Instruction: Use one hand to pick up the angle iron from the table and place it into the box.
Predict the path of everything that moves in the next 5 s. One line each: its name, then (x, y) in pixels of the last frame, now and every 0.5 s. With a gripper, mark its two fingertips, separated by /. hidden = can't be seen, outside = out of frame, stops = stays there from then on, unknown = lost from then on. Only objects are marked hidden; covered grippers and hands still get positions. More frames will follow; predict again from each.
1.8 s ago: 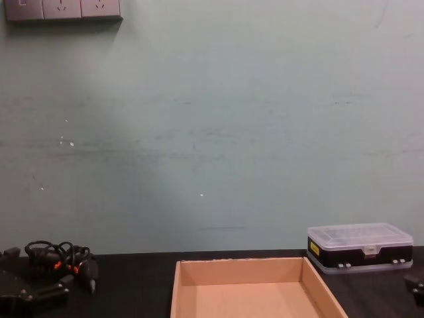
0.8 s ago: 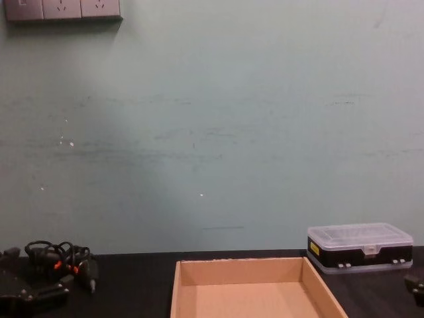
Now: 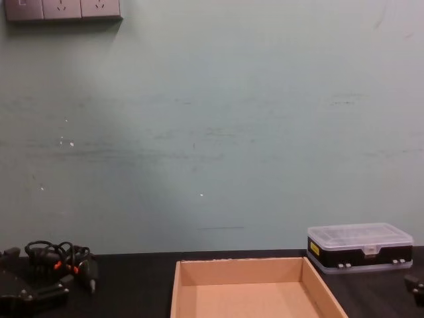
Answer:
robot's right gripper: (410, 283)/outside (414, 281)/outside (423, 245)/outside outside outside outside outside outside outside outside (354, 241)/(374, 227)

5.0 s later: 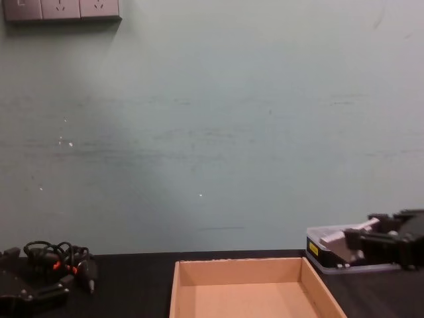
silver metal angle bracket: (347, 241) (309, 260) (291, 280) (293, 304) (296, 314) stops
robot's right gripper: (354, 241)/(374, 227) (304, 247)/(322, 235) (292, 284)/(308, 271) (286, 291)/(301, 278) (282, 283)/(312, 259) (295, 252)/(333, 224) (311, 274)/(348, 238) outside/(320, 287) outside outside outside

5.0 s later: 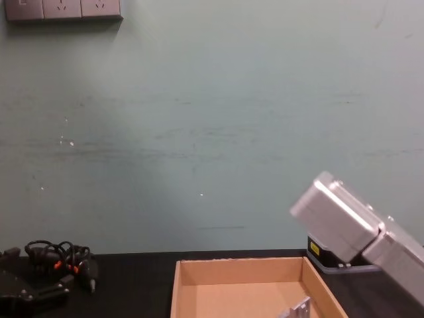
silver metal angle bracket: hidden hidden hidden hidden (252, 303) (266, 250) (246, 260) (235, 295) (239, 309) (242, 313) (242, 313)
robot's right gripper: outside outside outside outside outside (274, 224)/(277, 221) (252, 237)/(255, 235) (239, 272)/(242, 269) (239, 287)/(243, 283) (229, 273)/(248, 256) (236, 269)/(273, 235)

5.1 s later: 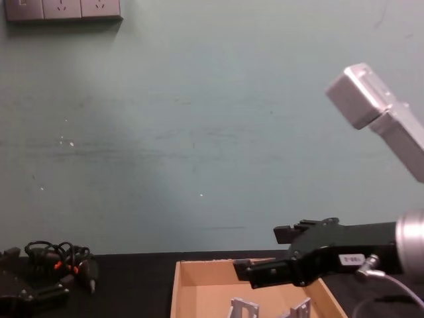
silver metal angle bracket: hidden hidden hidden hidden hidden hidden hidden hidden (278, 305) (295, 237) (288, 238)
robot's right gripper: (240, 272)/(278, 237) (252, 310)/(289, 265) outside outside outside outside outside outside outside/(269, 308) (283, 225)/(300, 211) (275, 230)/(290, 218)

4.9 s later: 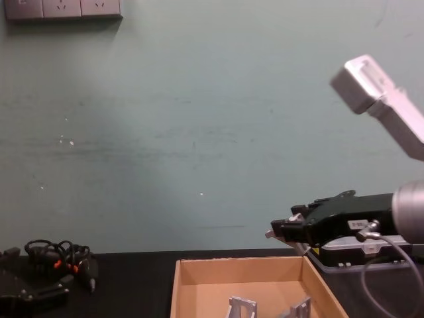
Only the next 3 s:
silver metal angle bracket: (291, 235) (276, 250) (274, 266) (272, 281) (270, 296) stops
robot's right gripper: (278, 228)/(294, 216) (262, 247)/(276, 234) (256, 268)/(269, 255) (249, 278)/(271, 257) (255, 258)/(289, 230) (295, 238)/(334, 208) (322, 247)/(364, 217)

